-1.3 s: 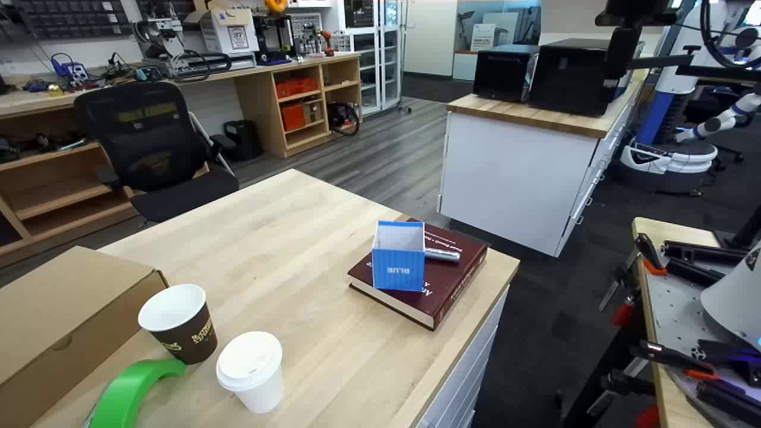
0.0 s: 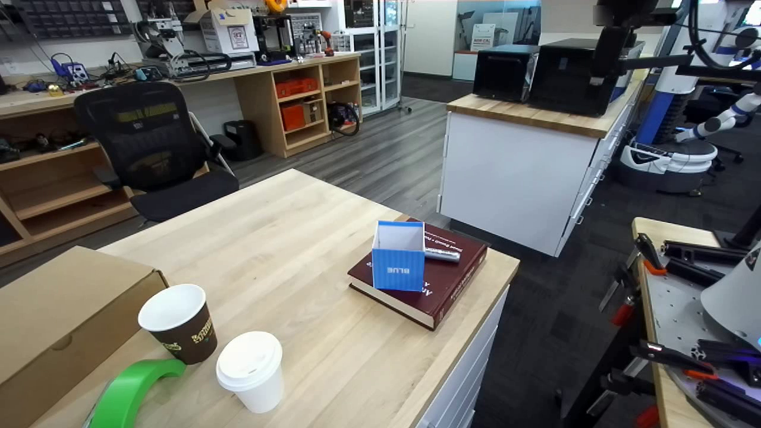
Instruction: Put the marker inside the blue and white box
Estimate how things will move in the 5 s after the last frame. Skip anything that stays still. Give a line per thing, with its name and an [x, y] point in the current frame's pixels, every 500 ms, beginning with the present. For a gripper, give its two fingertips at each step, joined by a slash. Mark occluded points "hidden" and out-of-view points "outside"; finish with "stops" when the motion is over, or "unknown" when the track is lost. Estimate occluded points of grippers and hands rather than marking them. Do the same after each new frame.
gripper: [595, 82]/[589, 98] [541, 104]/[536, 119] [513, 149]/[511, 168] [499, 172]/[499, 194] [496, 179]/[497, 202] [489, 184]/[489, 208] [476, 207]/[475, 234] [462, 224]/[459, 252] [459, 238]/[456, 265] [458, 242]/[454, 267] [455, 250]/[453, 263]

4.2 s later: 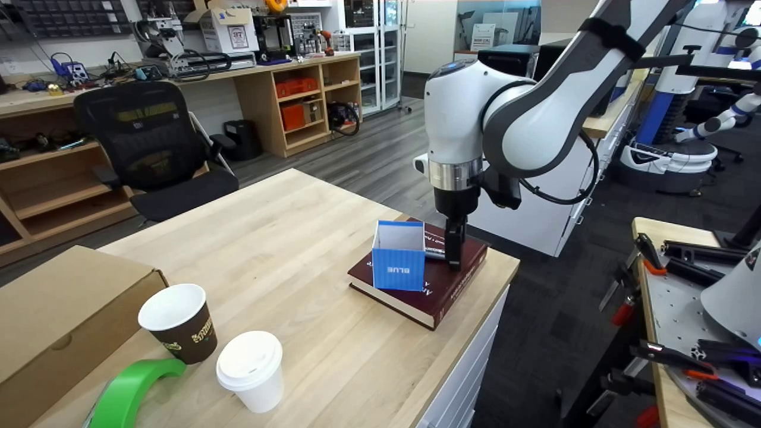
grey marker with black cap: [429, 252] [429, 253] [428, 253] [426, 238] [431, 209] [447, 182] [457, 163] [451, 166] [433, 186] [423, 207] [416, 227]
gripper: [459, 240]/[455, 268] [456, 245]/[453, 265] [454, 255]/[453, 263] [451, 249]/[449, 255] [460, 211]/[457, 216] [476, 183]/[475, 190] [495, 159]/[496, 167] [485, 152]/[488, 160] [463, 167]/[468, 175] [448, 181]/[454, 188] [446, 195]/[452, 201]

